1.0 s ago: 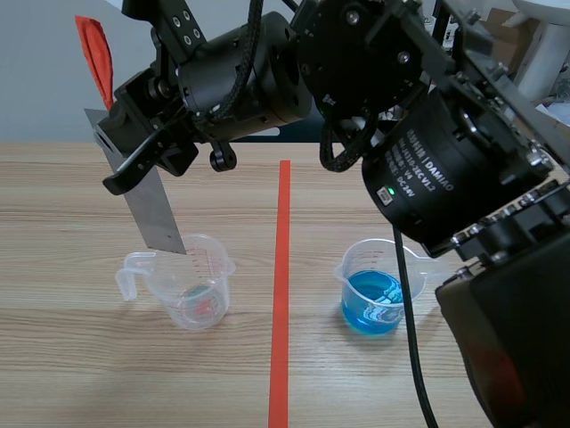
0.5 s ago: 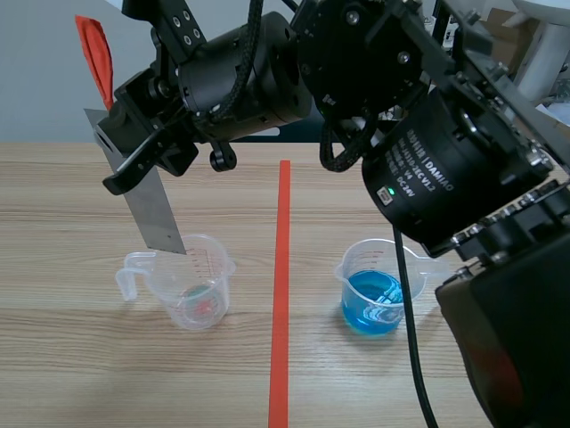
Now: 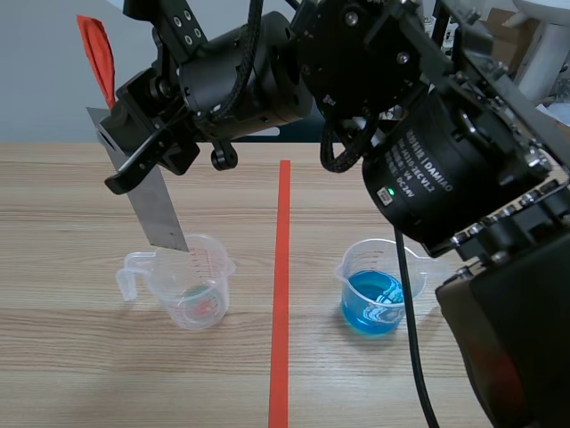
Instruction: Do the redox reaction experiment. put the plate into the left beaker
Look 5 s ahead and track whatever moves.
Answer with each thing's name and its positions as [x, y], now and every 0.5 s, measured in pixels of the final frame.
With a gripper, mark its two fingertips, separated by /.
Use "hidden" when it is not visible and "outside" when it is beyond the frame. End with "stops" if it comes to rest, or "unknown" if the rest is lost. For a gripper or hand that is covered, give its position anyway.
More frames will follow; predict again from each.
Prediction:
grey metal plate with red tab: [139, 177] [155, 209] [168, 221] [182, 233] [187, 248] [182, 267] [180, 272] stops
robot's right gripper: [111, 132]/[111, 131] [131, 166]/[131, 165] [148, 179]/[149, 179] [166, 200]/[166, 200] [177, 213]/[177, 212] [160, 247]/[207, 192] [163, 249]/[209, 192] stops

